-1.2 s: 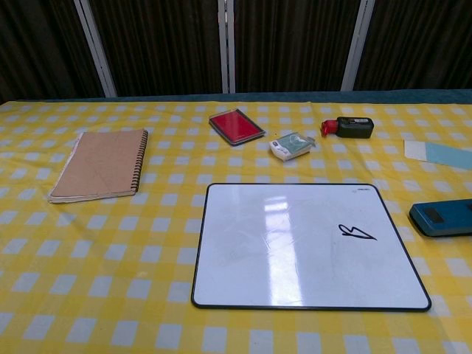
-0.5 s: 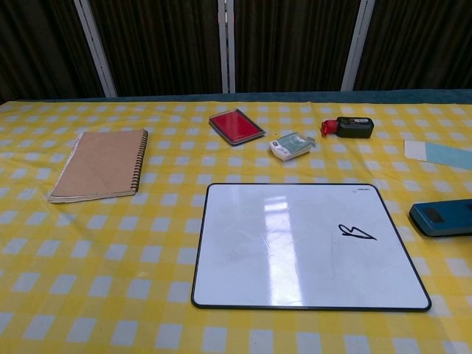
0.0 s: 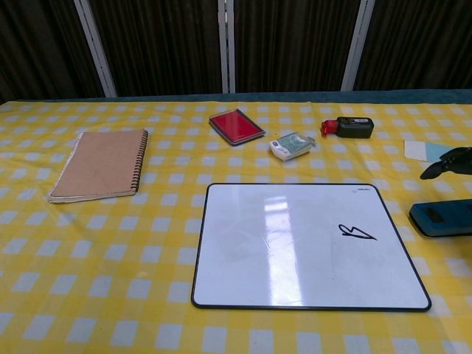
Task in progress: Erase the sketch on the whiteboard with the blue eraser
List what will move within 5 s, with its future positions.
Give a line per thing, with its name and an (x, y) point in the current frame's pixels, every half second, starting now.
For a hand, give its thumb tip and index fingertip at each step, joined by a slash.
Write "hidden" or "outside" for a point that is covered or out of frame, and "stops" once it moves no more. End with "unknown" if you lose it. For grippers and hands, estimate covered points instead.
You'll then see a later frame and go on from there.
blue eraser: (450, 218) (450, 218) (445, 214) (411, 206) (347, 202) (352, 209) (363, 250) (364, 249) (365, 237) (367, 223) (371, 274)
five-fingered robot hand: (471, 227)/(421, 178) (470, 231)/(429, 195) (462, 228)/(430, 199) (427, 221)/(399, 192) (362, 215)/(333, 187) (367, 223)/(340, 195) (381, 264)/(346, 235) (382, 263)/(346, 235) (382, 251)/(348, 222) (383, 237)/(351, 209) (389, 288)/(349, 258)

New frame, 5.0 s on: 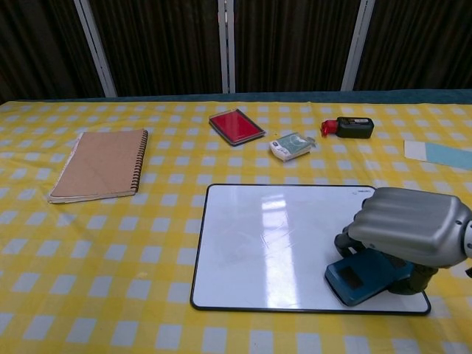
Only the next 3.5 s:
blue eraser: (371, 274) (373, 226) (379, 220) (390, 253) (411, 218) (430, 187) (442, 195) (442, 195)
five-fingered robot hand: (389, 288)/(349, 258) (388, 240)/(356, 212) (393, 234)/(363, 206) (408, 266)/(370, 237) (428, 233)/(393, 201) (445, 205)/(406, 161) (460, 205)/(414, 145) (471, 162)/(443, 102)

